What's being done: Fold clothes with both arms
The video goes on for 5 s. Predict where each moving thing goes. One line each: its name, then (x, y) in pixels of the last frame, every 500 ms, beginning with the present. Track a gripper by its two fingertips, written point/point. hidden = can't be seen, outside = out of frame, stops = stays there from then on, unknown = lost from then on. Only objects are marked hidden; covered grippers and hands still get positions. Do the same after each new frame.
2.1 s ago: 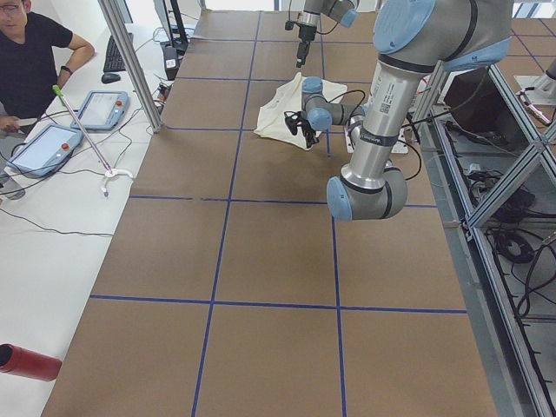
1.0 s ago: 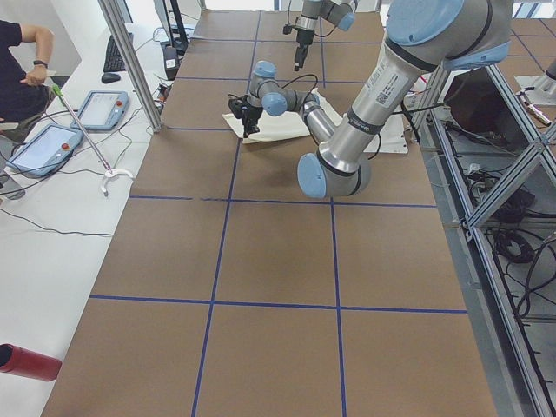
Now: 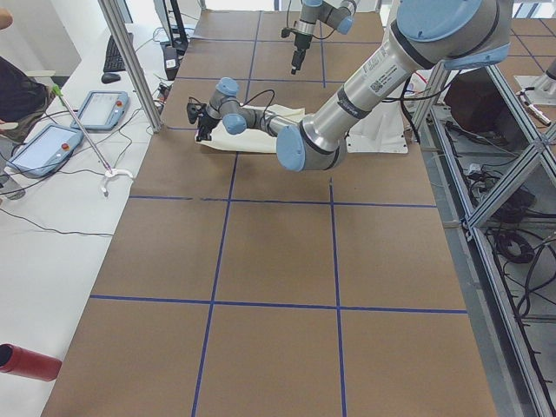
robot's left gripper: (199, 141)/(199, 140) (193, 148)/(192, 141) (195, 152)/(195, 136) (218, 142)/(218, 124) (242, 133)/(242, 114) (250, 134)/(250, 114) (252, 136)/(251, 117) (256, 138)/(255, 119) (261, 136)/(260, 117) (262, 135)/(261, 116) (266, 140)/(264, 121)
robot's right gripper: (293, 75)/(297, 71) (292, 77)/(296, 73) (289, 83)/(293, 78) (287, 93)/(289, 85) (290, 110)/(291, 100) (295, 118)/(295, 107) (297, 117)/(296, 105) (295, 114)/(294, 101) (291, 107)/(290, 94) (282, 100)/(281, 87) (275, 94)/(274, 83)

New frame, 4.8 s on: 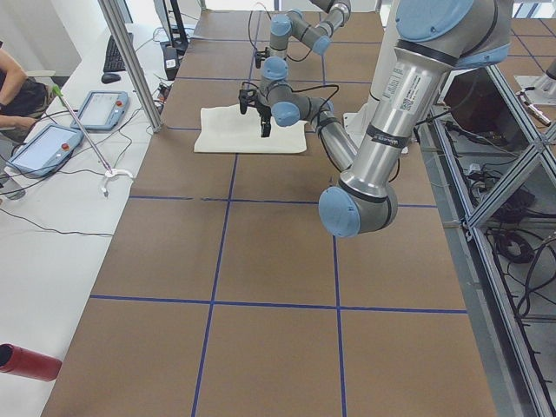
robot's left gripper: (263, 137)/(262, 118) (276, 148)/(272, 129) (302, 154)/(293, 139) (310, 152)/(301, 140) (307, 154)/(298, 142) (308, 154)/(298, 142) (308, 154)/(298, 142) (309, 155)/(299, 144) (309, 155)/(300, 145) (305, 150)/(304, 149) (305, 143)/(304, 143)
robot's right gripper: (276, 96)/(275, 85) (277, 89)/(275, 79) (280, 85)/(278, 76) stops

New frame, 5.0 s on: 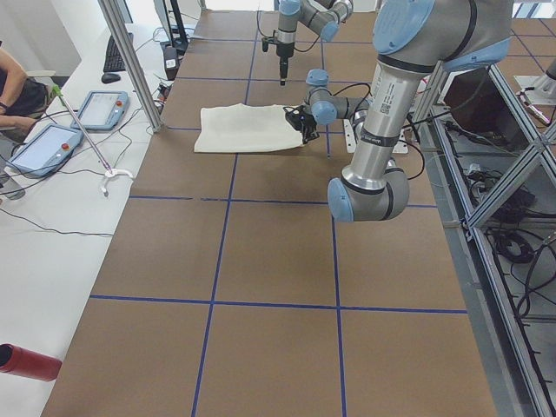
cream cloth garment: (250, 129) (250, 129) (250, 129) (250, 129) (250, 129) (250, 129) (250, 128) (250, 128) (259, 129) stops
robot's left gripper: (305, 143)/(304, 143) (304, 142)/(304, 142) (304, 142)/(303, 141) (303, 142)/(303, 141) (303, 142)/(303, 142) (303, 142)/(303, 142) (303, 142)/(303, 142) (303, 142)/(303, 142) (308, 140)/(308, 140) (328, 135)/(327, 135) (317, 132)/(317, 132)
robot's right gripper: (283, 86)/(282, 77) (296, 100)/(302, 91) (302, 111)/(309, 101) (301, 114)/(309, 104) (299, 118)/(307, 109) (298, 118)/(306, 110) (299, 117)/(302, 113) (299, 115)/(299, 115) (304, 109)/(305, 109) (320, 105)/(320, 105) (303, 101)/(303, 101)

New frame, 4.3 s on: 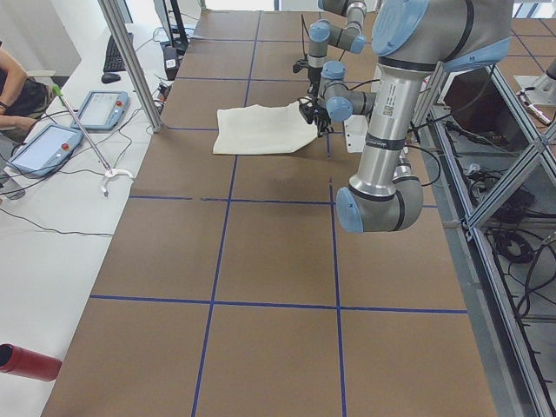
cream cloth garment: (265, 129) (261, 130) (257, 130) (252, 130) (250, 130) stops
robot's left gripper: (320, 137)/(320, 136) (328, 134)/(328, 134) (294, 128)/(294, 128) (247, 130)/(246, 130) (227, 137)/(227, 136) (212, 150)/(210, 141) (210, 149)/(208, 131) (231, 143)/(228, 123) (247, 142)/(242, 123) (254, 142)/(251, 123) (267, 142)/(264, 122)
robot's right gripper: (315, 105)/(315, 105) (316, 105)/(316, 104) (286, 98)/(286, 98) (249, 105)/(249, 105) (236, 109)/(237, 109) (228, 105)/(234, 101) (216, 87)/(226, 81) (212, 77)/(220, 70) (211, 75)/(220, 68) stops

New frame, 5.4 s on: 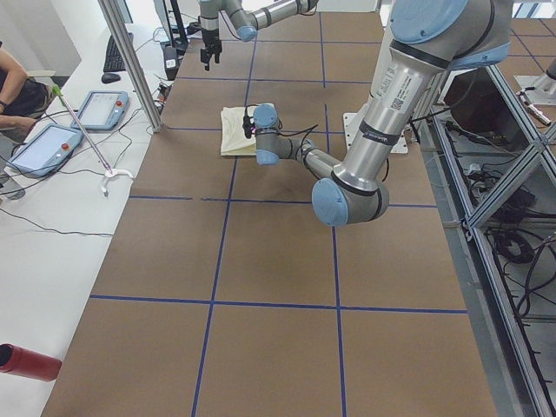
robot's left gripper: (275, 141)/(273, 121) (276, 144)/(275, 123) (232, 180)/(237, 158) (183, 222)/(197, 200) (175, 251)/(194, 229) (181, 275)/(201, 252) (195, 281)/(213, 256) (206, 289)/(223, 263) (219, 299)/(234, 271) (224, 306)/(242, 279) (228, 309)/(242, 280)
robot's right gripper: (208, 71)/(218, 64) (214, 66)/(221, 60) (227, 48)/(231, 41) (242, 31)/(242, 22) (258, 11)/(256, 3) (275, 2)/outside stops

